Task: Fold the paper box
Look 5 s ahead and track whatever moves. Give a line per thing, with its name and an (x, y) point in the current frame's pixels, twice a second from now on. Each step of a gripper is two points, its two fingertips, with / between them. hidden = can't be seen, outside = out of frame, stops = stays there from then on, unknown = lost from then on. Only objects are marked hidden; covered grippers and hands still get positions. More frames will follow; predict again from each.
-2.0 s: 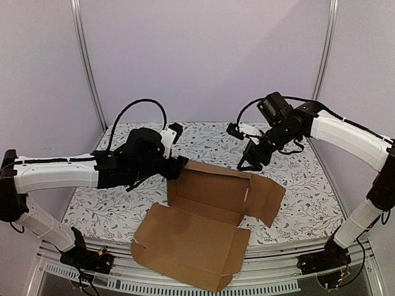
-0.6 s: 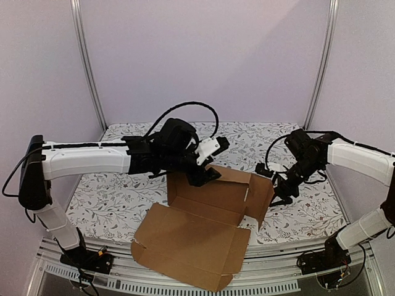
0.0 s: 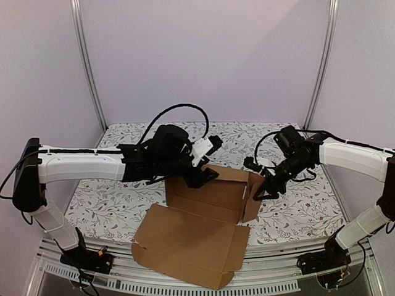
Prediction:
brown cardboard box: (197, 223) (191, 223) (199, 218) (207, 212) (214, 207) (211, 205) (210, 203) (209, 201) (207, 200) (204, 196) (210, 190)
robot's left gripper: (210, 164)/(218, 177) (207, 162)/(217, 174) (204, 160)/(215, 172) (201, 160)/(213, 170) (199, 159)/(211, 169) (199, 141)/(213, 151) (186, 122)/(197, 124) (197, 140)/(208, 142) (200, 141)/(210, 144) (205, 139)/(215, 141) (201, 141)/(212, 142)
robot's right gripper: (254, 199)/(255, 188) (247, 204)/(247, 191) (237, 185)/(243, 174) (227, 173)/(234, 163) (223, 163)/(227, 158) (223, 161)/(227, 155) (222, 162)/(226, 156) (218, 158)/(223, 150) (212, 162)/(216, 153) (206, 156)/(209, 151) (209, 148)/(211, 146)

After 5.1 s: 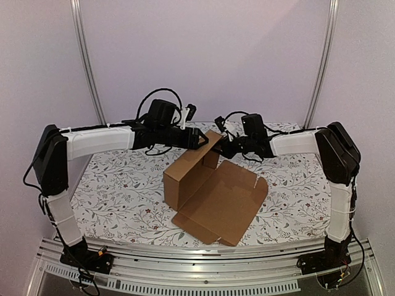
brown cardboard box: (213, 189) (218, 196) (223, 202) (229, 197) (230, 194) (231, 197) (233, 200) (235, 197) (236, 198) (233, 198) (231, 197)
robot's left gripper: (197, 141)/(208, 141) (176, 141)/(187, 142) (195, 160)/(205, 161) (201, 165)/(210, 165) (204, 164)/(213, 163) (206, 167)/(215, 165) (182, 173)/(191, 170) (196, 162)/(204, 160) (207, 164)/(214, 162) (205, 169)/(212, 167) (208, 166)/(214, 164)
robot's right gripper: (212, 148)/(214, 146) (221, 157)/(223, 155) (223, 158)/(225, 156) (220, 157)/(222, 155) (223, 155)/(223, 155) (226, 156)/(228, 155) (235, 161)/(240, 157) (239, 159)/(244, 156) (236, 164)/(240, 158) (240, 166)/(246, 157) (241, 159)/(246, 151)

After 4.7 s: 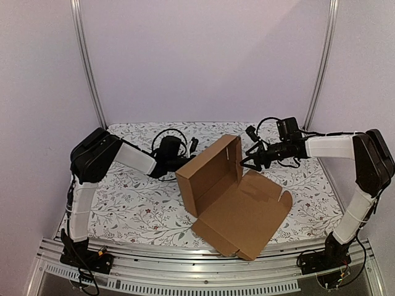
brown cardboard box: (231, 197) (237, 192) (254, 178) (253, 173) (248, 172) (248, 172) (250, 180) (253, 190) (254, 196) stops
robot's left gripper: (206, 169)/(212, 167) (210, 162)/(216, 160) (213, 166)/(219, 164) (201, 167)/(208, 163) (194, 161)/(203, 157) (200, 162)/(211, 158) (199, 154)/(210, 151) (198, 149)/(209, 147) (225, 122)/(238, 123) (233, 137)/(244, 139) (235, 139)/(246, 141)
robot's right gripper: (241, 163)/(247, 154) (238, 155)/(243, 149) (230, 150)/(234, 145) (228, 153)/(232, 147) (243, 156)/(248, 149) (263, 187)/(266, 177) (234, 202)/(233, 189) (268, 185)/(268, 174) (276, 147)/(279, 141) (263, 155)/(265, 146) (258, 157)/(259, 149)

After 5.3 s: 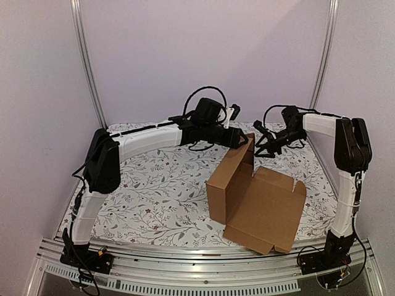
brown cardboard box: (256, 197) (254, 197) (246, 199) (239, 201) (236, 201) (236, 201) (236, 200) (238, 201) (240, 205) (240, 205) (237, 201)
robot's left gripper: (237, 139)/(247, 141) (233, 142)/(242, 143) (225, 142)/(232, 142) (208, 146)/(214, 146) (204, 146)/(210, 145) (204, 147)/(209, 146) (205, 146)/(211, 146) (211, 146)/(218, 147) (216, 149)/(222, 151) (217, 150)/(223, 152) (215, 147)/(221, 149)
robot's right gripper: (255, 155)/(256, 146) (252, 158)/(252, 147) (244, 159)/(242, 146) (230, 166)/(227, 153) (231, 170)/(227, 157) (232, 171)/(227, 159) (244, 157)/(242, 147) (236, 168)/(233, 155) (238, 172)/(234, 160) (236, 178)/(233, 167) (227, 164)/(228, 156)

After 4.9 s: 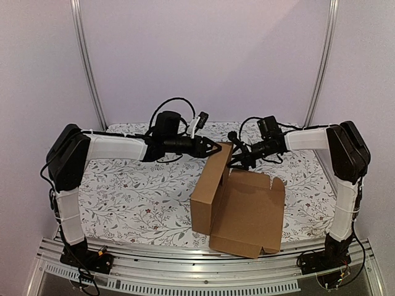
brown cardboard box: (238, 202) (233, 195) (227, 191) (222, 189) (224, 186) (227, 193) (231, 206) (233, 213) (235, 213) (238, 215) (240, 216)
robot's left gripper: (215, 148)/(221, 150) (215, 145)/(221, 147) (207, 143)/(210, 142) (197, 142)/(198, 138) (194, 142)/(194, 137) (192, 147)/(193, 142) (187, 147)/(189, 142) (202, 149)/(211, 149) (202, 156)/(211, 157) (205, 158)/(215, 159) (208, 164)/(218, 166)
robot's right gripper: (228, 165)/(228, 156) (222, 162)/(224, 155) (217, 156)/(220, 147) (206, 151)/(209, 143) (197, 145)/(199, 137) (202, 148)/(204, 142) (214, 167)/(218, 157) (237, 177)/(237, 164) (255, 163)/(254, 151) (244, 168)/(245, 155) (243, 174)/(242, 160)

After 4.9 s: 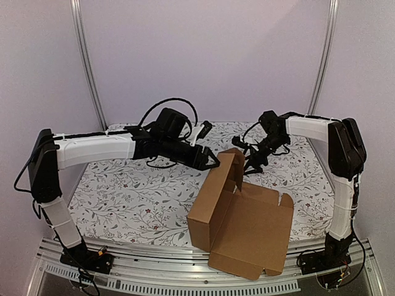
brown cardboard box: (240, 216) (239, 216) (239, 217) (240, 217) (243, 211) (241, 205) (243, 204) (247, 203) (243, 202) (243, 203) (252, 198)
robot's left gripper: (209, 162)/(220, 165) (212, 171)/(222, 173) (212, 170)/(222, 173) (213, 170)/(222, 172) (213, 167)/(221, 169) (211, 167)/(219, 168) (174, 144)/(182, 142) (214, 170)/(222, 170) (216, 168)/(224, 167) (217, 170)/(224, 168) (221, 176)/(228, 175)
robot's right gripper: (242, 174)/(242, 160) (242, 176)/(241, 163) (232, 183)/(229, 169) (223, 181)/(223, 168) (218, 171)/(220, 166) (223, 162)/(225, 161) (225, 159)/(226, 158) (227, 160)/(228, 159) (228, 157)/(229, 156) (228, 159)/(230, 158) (237, 158)/(243, 154)

